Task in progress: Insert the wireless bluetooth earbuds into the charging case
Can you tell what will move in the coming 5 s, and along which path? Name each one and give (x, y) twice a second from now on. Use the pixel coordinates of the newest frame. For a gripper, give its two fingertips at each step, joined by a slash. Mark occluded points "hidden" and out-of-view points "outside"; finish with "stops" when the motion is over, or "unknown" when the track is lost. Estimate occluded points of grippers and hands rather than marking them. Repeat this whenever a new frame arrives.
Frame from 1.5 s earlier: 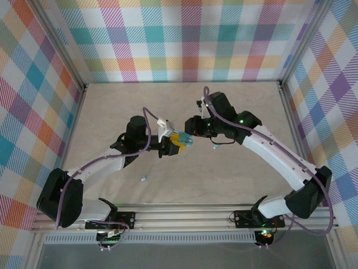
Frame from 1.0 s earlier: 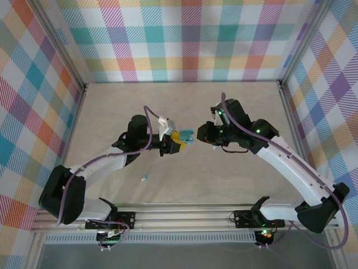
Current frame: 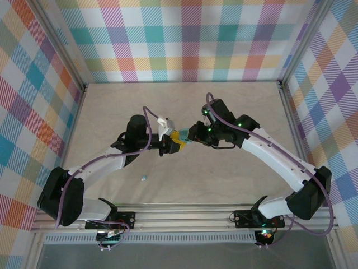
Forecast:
teal earbud charging case: (185, 137) (185, 138) (185, 139) (186, 140) (186, 140) (186, 140) (184, 141) (180, 143) (176, 145) (174, 138) (171, 124)
robot's left gripper: (184, 139)/(185, 144) (183, 140)/(185, 145) (183, 141)/(185, 146) (185, 142)/(185, 148) (185, 143)/(184, 149) (185, 142)/(185, 148) (184, 144)/(183, 150) (179, 146)/(176, 151) (175, 144)/(172, 150) (173, 139)/(170, 144) (170, 125)/(168, 129)
robot's right gripper: (189, 136)/(195, 139) (188, 136)/(192, 138) (190, 137)/(191, 138) (192, 138)/(193, 138) (192, 139)/(193, 139) (192, 136)/(193, 136) (193, 139)/(193, 139) (191, 141)/(191, 141) (193, 134)/(193, 134) (179, 150)/(186, 145) (182, 138)/(190, 133)

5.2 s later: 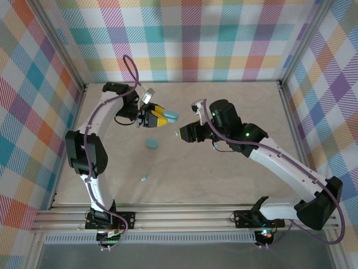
teal earbud charging case: (170, 117) (172, 122) (174, 128) (176, 130) (178, 129) (178, 129) (178, 129) (177, 132) (176, 133) (171, 136) (168, 138)
robot's left gripper: (168, 117)/(166, 121) (163, 115)/(165, 118) (174, 130)/(176, 134) (176, 130)/(177, 134) (175, 131)/(177, 135) (178, 135)/(179, 140) (176, 131)/(178, 136) (176, 136)/(178, 140) (175, 137)/(177, 141) (167, 139)/(171, 143) (164, 142)/(167, 146)
robot's right gripper: (180, 131)/(188, 127) (178, 122)/(188, 118) (174, 130)/(183, 123) (182, 134)/(190, 126) (182, 128)/(191, 122) (185, 123)/(194, 119) (188, 132)/(195, 132) (178, 130)/(184, 132) (181, 132)/(183, 132) (192, 145)/(194, 145) (194, 157)/(200, 155)

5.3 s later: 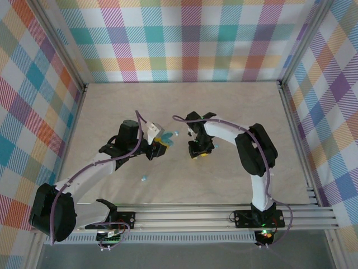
teal earbud charging case: (167, 139) (167, 140) (166, 141) (166, 141) (166, 141) (166, 142) (166, 142) (166, 142) (166, 142) (165, 144) (169, 147)
robot's left gripper: (164, 142)/(167, 146) (163, 143)/(167, 146) (163, 144)/(166, 148) (163, 144)/(166, 148) (163, 144)/(166, 148) (163, 145)/(166, 148) (162, 145)/(166, 149) (162, 145)/(166, 149) (162, 145)/(166, 149) (162, 145)/(165, 149) (166, 148)/(168, 153)
robot's right gripper: (195, 157)/(202, 155) (197, 154)/(200, 154) (192, 160)/(193, 160) (197, 159)/(198, 159) (203, 150)/(204, 150) (194, 155)/(198, 152) (194, 155)/(198, 151) (194, 156)/(198, 152) (195, 157)/(199, 153) (197, 154)/(199, 153) (196, 137)/(197, 136)

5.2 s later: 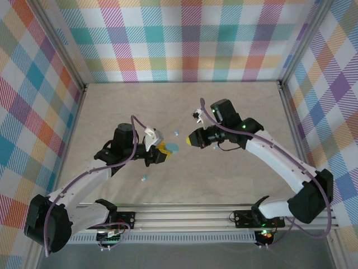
teal earbud charging case: (171, 149) (172, 147) (171, 147) (172, 147) (173, 146) (173, 144) (173, 143) (173, 143) (173, 142) (172, 139) (163, 135)
light blue earbud: hidden hidden hidden hidden hidden hidden hidden hidden hidden (176, 144) (167, 139)
robot's left gripper: (168, 148)/(170, 153) (169, 147)/(171, 152) (169, 148)/(170, 152) (170, 149)/(171, 155) (171, 149)/(172, 154) (171, 147)/(172, 152) (171, 146)/(172, 151) (171, 145)/(172, 151) (171, 145)/(172, 150) (170, 142)/(171, 147) (161, 139)/(163, 143)
robot's right gripper: (188, 141)/(189, 140) (176, 158)/(176, 158) (177, 144)/(178, 143) (176, 143)/(177, 142) (177, 145)/(178, 145) (177, 145)/(177, 145) (177, 143)/(178, 143) (177, 143)/(180, 142) (178, 142)/(182, 140) (181, 137)/(185, 135) (190, 143)/(195, 142)

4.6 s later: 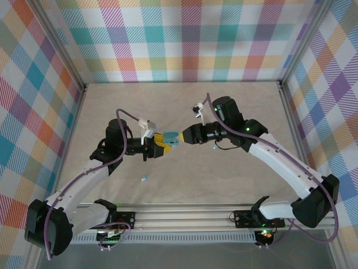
teal earbud charging case: (171, 138) (161, 134) (152, 131) (147, 130) (142, 128) (141, 128) (141, 128) (142, 130) (143, 132) (153, 136) (161, 139)
light blue earbud: (175, 143) (165, 138) (157, 135) (152, 133) (147, 132) (146, 131) (146, 131) (147, 133) (148, 135) (158, 140) hidden
light blue earbud: (144, 178) (144, 178) (144, 178) hidden hidden hidden hidden hidden hidden (166, 134) hidden
robot's left gripper: (168, 141)/(170, 146) (159, 138)/(161, 142) (150, 136)/(153, 138) (143, 133)/(146, 134) (141, 134)/(144, 134) (141, 133)/(144, 134) (140, 133)/(143, 133) (140, 133)/(143, 134) (140, 137)/(143, 138) (154, 140)/(156, 143) (163, 140)/(165, 145)
robot's right gripper: (181, 137)/(185, 135) (189, 151)/(195, 151) (165, 169)/(170, 167) (141, 171)/(146, 169) (141, 177)/(148, 176) (143, 177)/(149, 176) (142, 177)/(148, 176) (146, 176)/(148, 176) (167, 166)/(168, 166) (173, 142)/(174, 141) (166, 134)/(167, 134)

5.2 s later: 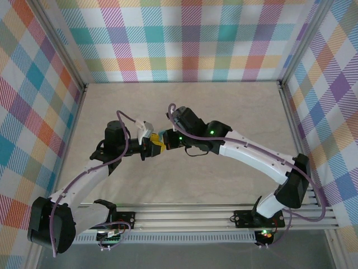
teal earbud charging case: (162, 139) (162, 140) (163, 142) (165, 143) (165, 143) (166, 143) (165, 142) (165, 137) (165, 132) (166, 127) (167, 128)
light blue earbud: hidden hidden hidden hidden hidden (169, 145) (169, 144) (169, 139) (169, 133) (169, 128) hidden
light blue earbud: hidden hidden hidden hidden hidden (163, 145) (162, 144) (162, 139) (163, 133) (163, 129) hidden
robot's left gripper: (164, 141)/(166, 145) (164, 141)/(166, 146) (164, 143)/(166, 148) (164, 143)/(166, 149) (165, 143)/(166, 149) (165, 144)/(166, 150) (163, 144)/(165, 149) (163, 141)/(165, 146) (164, 134)/(166, 139) (164, 129)/(166, 134) (165, 129)/(167, 134)
robot's right gripper: (165, 138)/(166, 138) (164, 139)/(165, 139) (165, 140)/(166, 140) (163, 142)/(166, 141) (162, 142)/(167, 140) (174, 122)/(179, 121) (163, 127)/(167, 126) (175, 132)/(182, 131) (174, 130)/(181, 134) (173, 119)/(177, 125) (177, 122)/(182, 130)

